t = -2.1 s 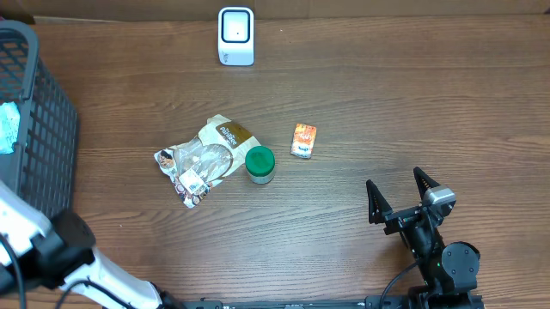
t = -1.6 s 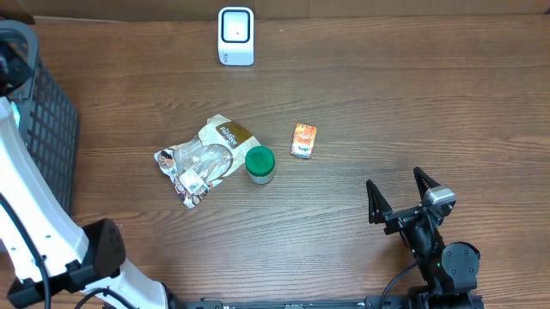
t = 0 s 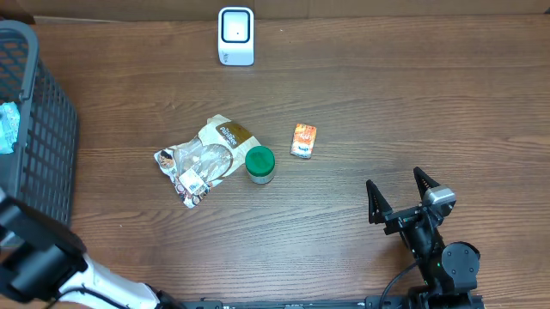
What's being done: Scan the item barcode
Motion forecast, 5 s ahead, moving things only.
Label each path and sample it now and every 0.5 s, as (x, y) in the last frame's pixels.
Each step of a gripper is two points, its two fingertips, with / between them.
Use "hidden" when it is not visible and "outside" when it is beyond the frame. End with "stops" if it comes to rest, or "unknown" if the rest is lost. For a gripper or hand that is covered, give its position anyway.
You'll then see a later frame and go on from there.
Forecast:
teal wipes packet: (7, 127) hidden (10, 122) (11, 122) (11, 124) (126, 77) (196, 89) hidden hidden (326, 158) (326, 158)
robot's left gripper: outside outside/(27, 115) outside/(27, 130) (13, 139)/(13, 138) outside (24, 73)/(25, 73) (207, 121)/(207, 121) (283, 119)/(283, 119) (332, 147)/(333, 147) (308, 157)/(347, 157) (275, 104)/(321, 109)

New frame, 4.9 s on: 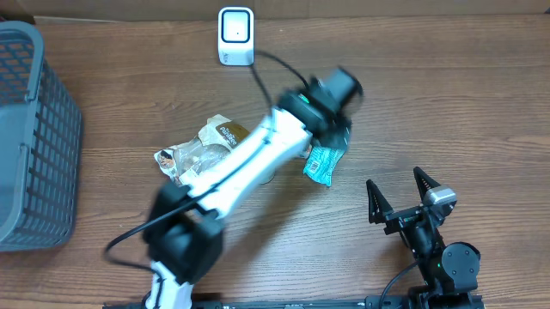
teal wipes packet: (326, 158) (326, 158) (326, 158) (326, 158) (325, 158) (323, 158) (325, 160) (343, 108) (338, 117) (333, 128) (290, 108)
robot's left gripper: (292, 126)/(334, 132) (181, 81)/(230, 74) (142, 88)/(192, 79) (107, 91)/(156, 84) stops
robot's right gripper: (371, 181)/(413, 169) (378, 174)/(415, 166) (363, 127)/(404, 127) (342, 126)/(371, 115) (334, 146)/(352, 135) (332, 145)/(340, 142) (337, 147)/(337, 147) (365, 99)/(365, 99) (356, 106)/(357, 106) (359, 121)/(359, 121) (311, 109)/(311, 109)

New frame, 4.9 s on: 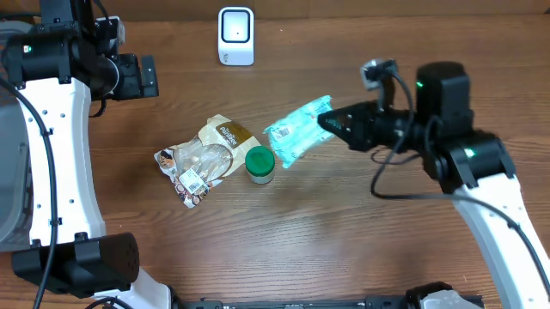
teal wipes packet: (300, 130) (251, 17) hidden hidden (236, 8) (241, 6) (308, 21) (411, 90) (424, 130) (426, 144) (426, 149)
robot's right gripper: (321, 119)/(321, 119) outside outside (242, 5)/(242, 5) (239, 6)/(239, 6) (241, 1)/(241, 1) (330, 10)/(330, 10) (436, 93)/(436, 93) (444, 134)/(445, 135) (432, 114)/(452, 133) (320, 129)/(331, 135)

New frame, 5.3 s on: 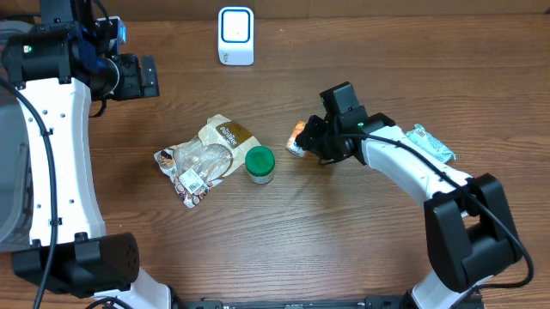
small orange packet: (302, 138) (300, 138) (304, 130) (319, 96) (305, 77) (291, 58) hidden hidden hidden hidden (279, 11)
robot's right gripper: (300, 142)/(308, 146) (300, 149)/(309, 153) (302, 153)/(302, 153) (327, 118)/(327, 118) (321, 126)/(321, 126) (300, 93)/(300, 93) (270, 2)/(270, 2) (258, 15)/(258, 15) (248, 29)/(248, 29) (251, 38)/(251, 38) (308, 17)/(308, 17)

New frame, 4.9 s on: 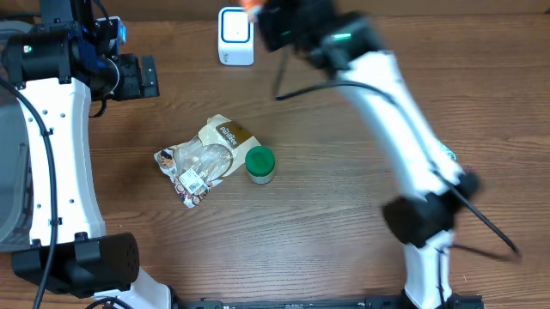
small orange packet: (251, 3) (359, 44) (380, 90) (397, 127) stops
robot's right gripper: (278, 14)/(278, 14) (376, 72)/(377, 72) (403, 128)/(403, 128) (392, 132)/(410, 140) (307, 115)/(338, 108) (249, 162)/(284, 141) (244, 168)/(280, 151) (246, 167)/(277, 153) (254, 170)/(277, 159) (262, 171)/(273, 145) (268, 167)/(269, 129)

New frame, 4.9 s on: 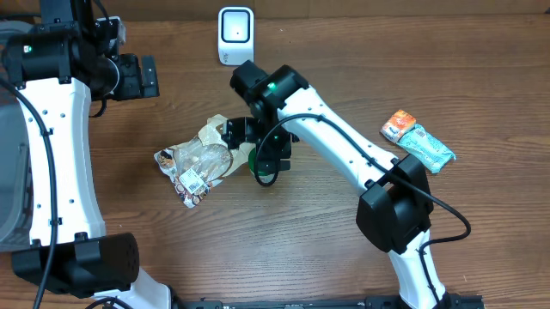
jar with green lid: (263, 162) (263, 163) (264, 161) (265, 155) (267, 152) (277, 159) (298, 159) (299, 155) stops
robot's right gripper: (272, 170)/(270, 134) (249, 150)/(283, 134) (250, 159)/(287, 162) (264, 162)/(286, 163) (259, 155)/(277, 141) (274, 167)/(275, 145) (297, 165)/(297, 143) (284, 159)/(300, 125) (288, 151)/(324, 135) (291, 159)/(324, 146) (293, 159)/(319, 149)

